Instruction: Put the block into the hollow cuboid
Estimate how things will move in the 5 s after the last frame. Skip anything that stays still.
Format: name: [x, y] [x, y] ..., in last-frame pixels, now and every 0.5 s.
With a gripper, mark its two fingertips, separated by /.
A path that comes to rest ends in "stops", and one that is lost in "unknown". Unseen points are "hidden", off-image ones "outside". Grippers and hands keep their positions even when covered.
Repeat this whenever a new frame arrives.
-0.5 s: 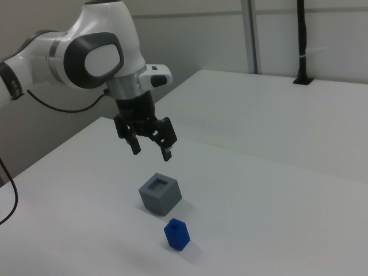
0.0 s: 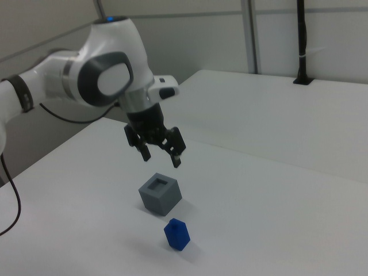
blue block: [177, 235] [177, 235] [177, 235] [178, 233] [180, 230] [178, 222] [169, 203] [161, 184] [156, 176] [154, 178] [151, 181]
gripper: [177, 164]/[149, 159] [178, 189]/[152, 183] [181, 216]/[155, 209] [186, 227]/[161, 221] [184, 236]/[169, 233] [186, 218]/[171, 215] [170, 185]/[157, 182] [161, 178]/[150, 173] [154, 179]/[143, 175] stops

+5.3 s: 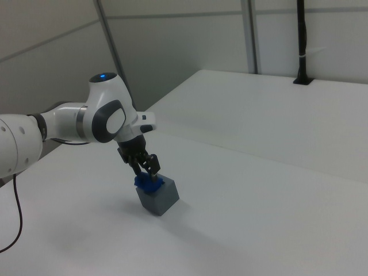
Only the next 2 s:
gripper: [154, 179]/[140, 174] [158, 171]/[139, 163] [172, 172]/[152, 163] [188, 172]/[168, 162] [186, 174]/[165, 165]

